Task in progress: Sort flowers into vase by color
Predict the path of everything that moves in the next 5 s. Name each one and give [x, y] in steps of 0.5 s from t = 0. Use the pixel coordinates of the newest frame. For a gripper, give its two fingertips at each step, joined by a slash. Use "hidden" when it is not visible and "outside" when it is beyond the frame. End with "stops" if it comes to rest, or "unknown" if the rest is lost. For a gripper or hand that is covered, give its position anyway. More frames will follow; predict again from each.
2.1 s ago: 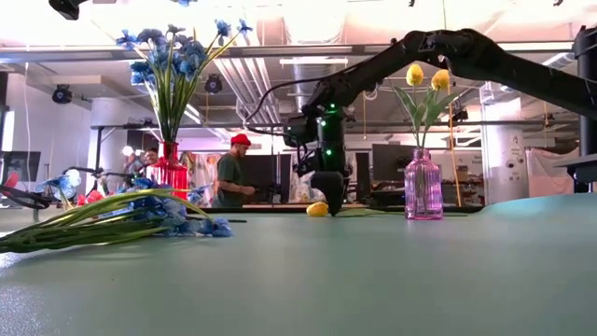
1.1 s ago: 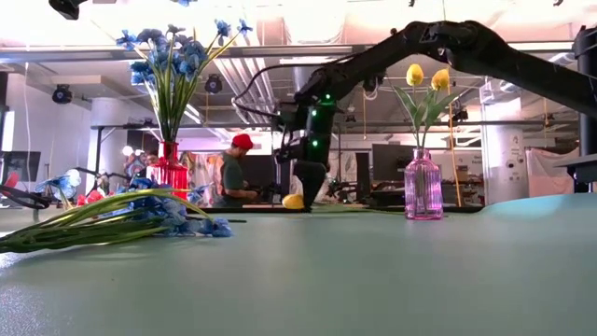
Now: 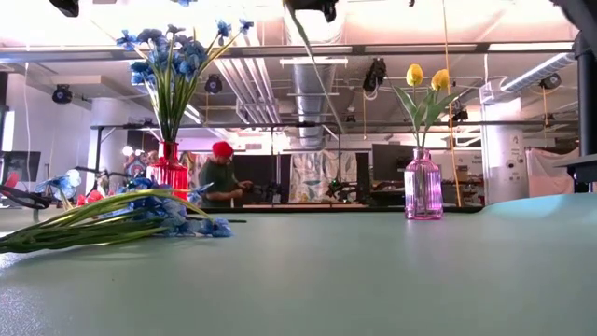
yellow tulip: [298, 33] [308, 5] hidden [408, 23] [421, 50] [418, 60] [416, 74] [420, 93] [426, 108] [427, 117] [426, 122]
robot's right gripper: [284, 9]/[284, 9] outside outside outside [414, 10]/[414, 10] [412, 17]/[412, 17] [404, 32]/[405, 33] [407, 47]/[418, 49] [406, 61]/[425, 65] [409, 56]/[431, 65] [420, 56]/[440, 70]

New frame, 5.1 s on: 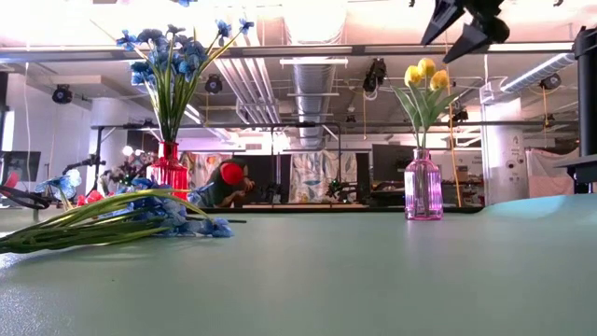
robot's right gripper: [422, 48]/[442, 64] [420, 23]/[437, 50] [424, 12]/[435, 43] [426, 10]/[434, 41] [429, 3]/[435, 37] [425, 7]/[433, 46] [444, 18]/[466, 59] [468, 19]/[470, 62] [398, 25]/[391, 66] [303, 48]/[285, 71] [200, 95]/[200, 96]

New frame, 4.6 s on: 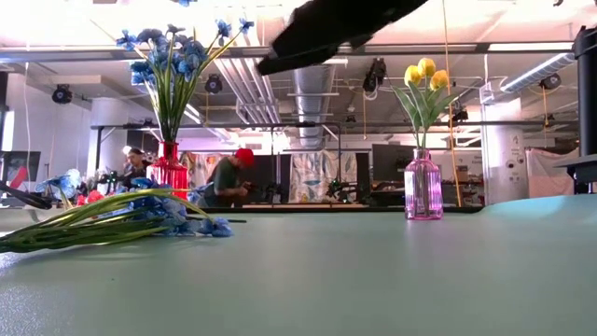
blue flower bunch: [110, 220] [110, 220] [110, 220] [114, 221] [156, 222] [285, 219] [335, 218] [334, 218] [335, 218] [339, 217] [359, 218]
robot's right gripper: [278, 52]/[262, 71] [186, 108]/[189, 105] [98, 168]/[118, 144] [67, 236]/[90, 194] [129, 255]/[128, 230] [346, 217]/[298, 211] [376, 133]/[359, 141] [393, 160]/[433, 171] [297, 204]/[359, 219] [337, 234]/[381, 232] [362, 234]/[367, 233]

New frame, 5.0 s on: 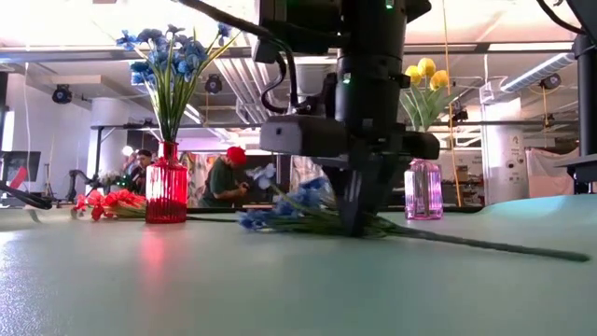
blue flower bunch: [359, 218] [356, 136] [309, 47] [276, 12] [265, 17] [247, 22] [224, 27] [218, 33] [212, 38] [209, 40] [206, 42]
robot's right gripper: [362, 234]/[367, 233] [407, 178]/[408, 177] [296, 48]/[296, 48] [273, 27]/[273, 28] [265, 24]/[265, 24] [238, 31]/[238, 32] [219, 23]/[220, 23] [208, 34]/[208, 34] stops

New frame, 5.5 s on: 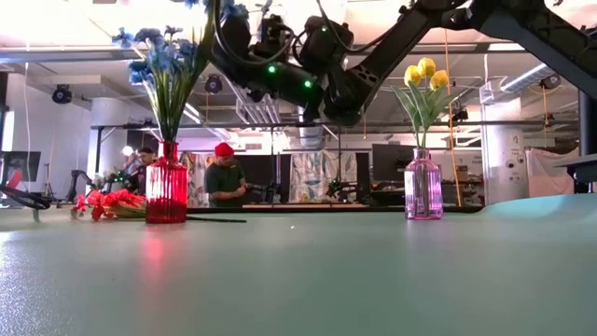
blue flower bunch: [203, 43] [202, 50] [199, 56] [194, 63] [190, 70] [189, 74] [189, 79] stops
robot's right gripper: [202, 45]/[202, 46] [198, 56]/[199, 56] [194, 64]/[194, 64] [185, 77]/[185, 77] [180, 88]/[180, 88] [179, 97]/[180, 97] [178, 102]/[182, 104] [174, 112]/[186, 118] [178, 119]/[191, 126] [189, 122]/[202, 129] [221, 147]/[230, 151]

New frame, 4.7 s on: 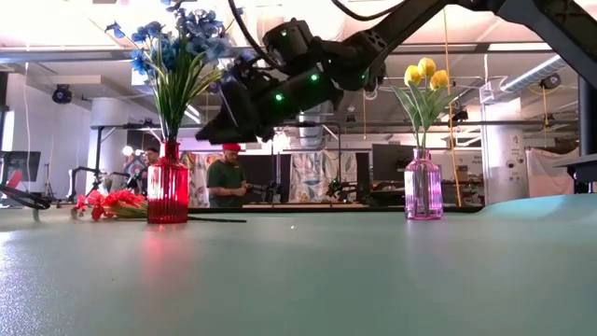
red flower bunch: [140, 208] [140, 208] [140, 208] [140, 208] [140, 208] [151, 208] [190, 209] [250, 206] [297, 207] [312, 213] [312, 213]
robot's right gripper: [198, 134]/[210, 139] [233, 161]/[242, 164] [236, 173]/[247, 177] [217, 198]/[229, 200] [214, 227]/[223, 226] [223, 229]/[224, 229] [264, 217]/[264, 217] [335, 197]/[335, 197] [404, 180]/[404, 180] [367, 173]/[368, 178] [322, 216]/[332, 215]

